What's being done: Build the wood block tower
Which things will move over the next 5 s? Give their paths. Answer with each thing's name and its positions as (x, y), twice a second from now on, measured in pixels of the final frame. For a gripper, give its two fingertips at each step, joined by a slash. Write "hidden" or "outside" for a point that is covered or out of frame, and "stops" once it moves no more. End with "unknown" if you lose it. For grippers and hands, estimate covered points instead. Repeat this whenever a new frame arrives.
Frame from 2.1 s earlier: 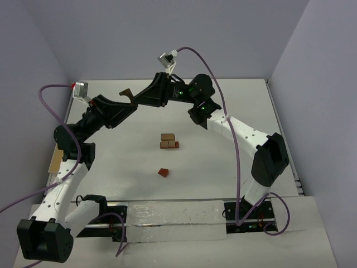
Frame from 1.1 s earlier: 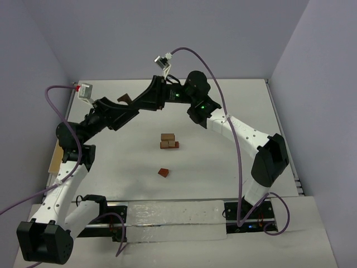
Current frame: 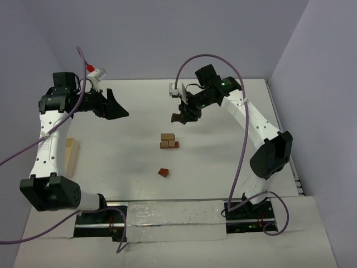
dark brown arch block: (178, 118) (174, 128) (171, 131) (169, 132) stops
left gripper: (129, 116)/(128, 113) (137, 120)/(137, 117) stops
right gripper: (183, 124)/(182, 114) (179, 132)/(176, 124) (175, 134)/(173, 126) (172, 134)/(170, 127) stops

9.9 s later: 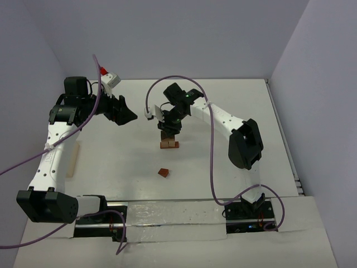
left gripper: (137, 118)/(137, 116) (137, 118)/(137, 116) (137, 118)/(137, 116) (136, 117)/(136, 115) (133, 121)/(132, 119) (140, 140)/(140, 138) (146, 141)/(146, 139) (151, 140)/(151, 138) (156, 139)/(156, 137) (159, 137)/(159, 135) (160, 138)/(160, 136)
right gripper: (169, 136)/(167, 130) (169, 136)/(167, 129) (169, 137)/(166, 129) (169, 139)/(160, 130) (174, 130)/(163, 121) (198, 126)/(189, 120) (196, 131)/(190, 126) (192, 135)/(188, 132) (190, 136)/(186, 133) stops

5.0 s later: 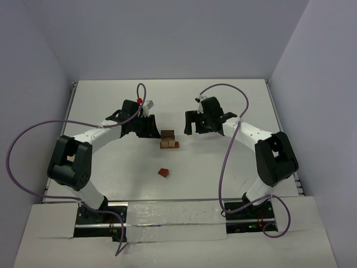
reddish-brown triangular block: (163, 173) (163, 173) (163, 173) hidden hidden hidden hidden (177, 154) (171, 140) (166, 133) (166, 133)
left gripper: (160, 138)/(160, 136) (161, 138)/(161, 136) (150, 140)/(150, 138) (149, 167)/(151, 160) (158, 184)/(156, 173) (166, 179)/(157, 170) (166, 177)/(158, 171) (171, 163)/(171, 157) (169, 142)/(170, 133) (164, 134)/(163, 125) (164, 133)/(162, 124)
right gripper: (189, 135)/(185, 132) (189, 135)/(185, 132) (195, 131)/(189, 128) (208, 132)/(199, 127) (217, 137)/(207, 132) (219, 143)/(209, 137) (220, 143)/(209, 138) (221, 142)/(208, 135) (203, 128)/(198, 115) (181, 125)/(180, 109) (174, 131)/(172, 116)

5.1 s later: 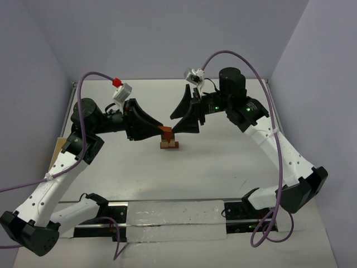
reddish-brown triangular block: (166, 133) (166, 133) (165, 132) (163, 130) (162, 129) (162, 127) (166, 125) (170, 123) (169, 125) (167, 127) (166, 128)
left gripper: (163, 133)/(162, 124) (163, 133)/(162, 124) (163, 132)/(162, 123) (161, 129)/(159, 122) (160, 128)/(158, 121) (159, 127)/(157, 121) (150, 125)/(148, 120) (139, 123)/(138, 119) (129, 120)/(129, 118) stops
right gripper: (172, 132)/(170, 118) (169, 134)/(167, 124) (167, 136)/(166, 127) (161, 131)/(161, 124) (162, 129)/(162, 123) (163, 127)/(162, 121) (167, 127)/(165, 120) (171, 126)/(168, 119) (170, 128)/(167, 122) (167, 130)/(164, 124) (166, 131)/(163, 125)

